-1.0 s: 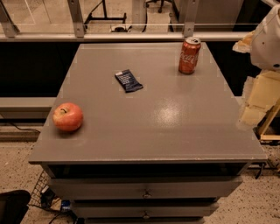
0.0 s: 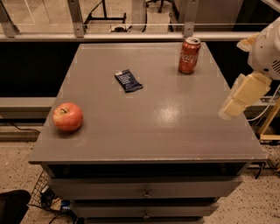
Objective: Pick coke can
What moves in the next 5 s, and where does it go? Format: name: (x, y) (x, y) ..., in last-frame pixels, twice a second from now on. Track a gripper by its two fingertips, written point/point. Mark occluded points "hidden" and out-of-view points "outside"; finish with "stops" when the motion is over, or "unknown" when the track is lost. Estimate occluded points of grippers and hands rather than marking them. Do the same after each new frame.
robot gripper: (223, 115)/(238, 45) (210, 98)/(235, 36) (198, 81)/(232, 27) (187, 69)/(229, 22) (183, 66)/(223, 24) (179, 63)/(217, 26) (176, 59)/(210, 27) (178, 58)/(211, 27) (177, 59)/(207, 30) (175, 59)/(199, 37) (174, 55)/(185, 42)

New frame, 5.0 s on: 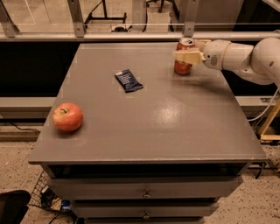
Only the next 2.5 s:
red coke can: (185, 56) (183, 57) (181, 57) (180, 51) (181, 36) (182, 26)
robot gripper: (174, 55)/(185, 42) (174, 54)/(180, 44) (172, 53)/(179, 44) (171, 48)/(178, 38) (171, 33)/(178, 21) (171, 23)/(178, 10)

